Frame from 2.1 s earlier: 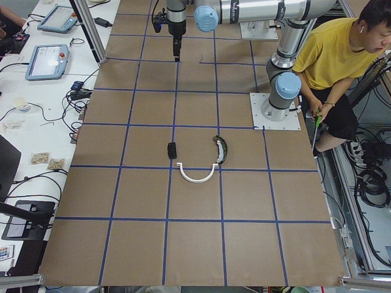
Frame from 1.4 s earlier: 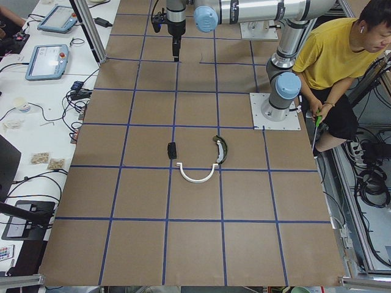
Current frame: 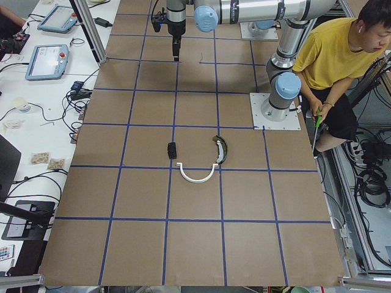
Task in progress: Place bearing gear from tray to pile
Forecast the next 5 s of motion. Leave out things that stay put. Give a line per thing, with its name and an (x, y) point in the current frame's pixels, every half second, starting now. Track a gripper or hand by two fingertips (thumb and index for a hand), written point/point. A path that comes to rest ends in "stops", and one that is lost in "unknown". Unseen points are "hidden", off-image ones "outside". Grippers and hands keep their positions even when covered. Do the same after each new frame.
small black bearing gear: hidden hidden (187, 66) (187, 67) (187, 67) (187, 67) (187, 67) (187, 67) (186, 68) (184, 68) (177, 80)
robot's left gripper: (177, 61)/(178, 50) (177, 62)/(178, 50) (177, 62)/(179, 50) (179, 65)/(180, 53) (183, 66)/(183, 56) (181, 66)/(182, 56) (185, 70)/(187, 61) (186, 72)/(188, 63) (187, 71)/(187, 67) (186, 70)/(187, 67) (176, 78)/(176, 76)
robot's right gripper: (176, 12)/(175, 10) (184, 54)/(184, 52) (179, 57)/(180, 52) (170, 5)/outside outside outside outside outside outside stops

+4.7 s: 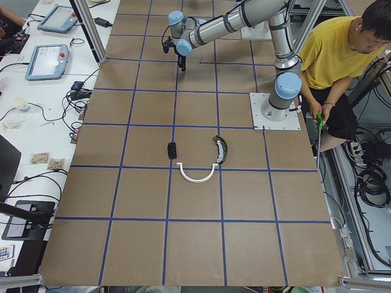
small black bearing gear: (184, 68) (175, 85) (172, 102) (180, 122) (188, 141) (194, 154) stops
hand on the left: (321, 114)/(316, 120) (321, 114)/(316, 120) (321, 113)/(316, 120) (321, 113)/(316, 120) (322, 113)/(316, 121) (321, 114)/(315, 121) (320, 114)/(315, 119) (325, 105)/(321, 110) (331, 87)/(325, 94) (332, 80)/(326, 88) (333, 76)/(326, 85)
hand on the right: (323, 118)/(321, 125) (323, 118)/(321, 125) (323, 118)/(321, 125) (323, 118)/(321, 125) (324, 118)/(322, 125) (323, 118)/(323, 125) (321, 117)/(325, 124) (326, 111)/(331, 117) (328, 97)/(332, 105) (329, 91)/(331, 99) (329, 87)/(330, 96)
robot's left gripper: (184, 71)/(185, 68) (172, 83)/(173, 81) (170, 108)/(170, 105) (180, 138)/(180, 134) (191, 154)/(191, 150) (194, 155)/(194, 151) (194, 156)/(195, 150) (184, 146)/(184, 131) (170, 100)/(172, 88) (173, 75)/(175, 64) (182, 70)/(184, 59)
robot's right gripper: outside outside outside (175, 24)/(175, 22) (184, 59)/(185, 56) (185, 62)/(186, 57) (173, 27)/(174, 18) outside outside outside outside

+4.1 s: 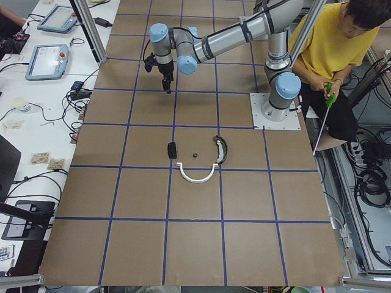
small black bearing gear: hidden hidden hidden (188, 65) (188, 65) (186, 66) (184, 66) (177, 74) (169, 103) (178, 127) (190, 147)
hand on the left: (332, 83)/(326, 90) (332, 79)/(326, 87) (333, 75)/(326, 84) (333, 73)/(326, 81) (332, 72)/(326, 80) (332, 73)/(326, 81) (331, 73)/(326, 81) (330, 76)/(325, 83) stops
hand on the right: (329, 94)/(332, 102) (329, 90)/(331, 99) (330, 86)/(330, 96) (330, 84)/(329, 93) (330, 84)/(328, 93) stops
robot's left gripper: (169, 92)/(172, 81) (175, 73)/(177, 61) (183, 70)/(185, 59) (186, 70)/(188, 60) (185, 70)/(187, 60) (187, 69)/(188, 63) (187, 67)/(187, 64) (177, 74)/(177, 71) (168, 104)/(168, 101) (181, 139)/(181, 135) (191, 150)/(191, 146)

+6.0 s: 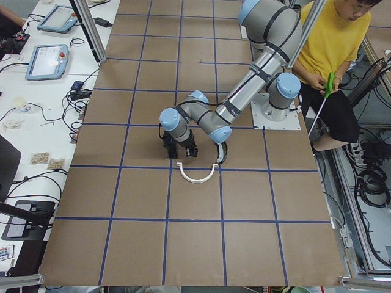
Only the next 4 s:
small black bearing gear: (195, 153) (196, 156) (196, 160) (196, 163) stops
robot's left gripper: (195, 153)/(195, 147) (195, 156)/(194, 143) (194, 154)/(193, 141) (189, 150)/(189, 136) (168, 118)/(172, 104) (170, 75)/(172, 62) (178, 56)/(181, 44) (181, 61)/(184, 48) (181, 65)/(184, 52)

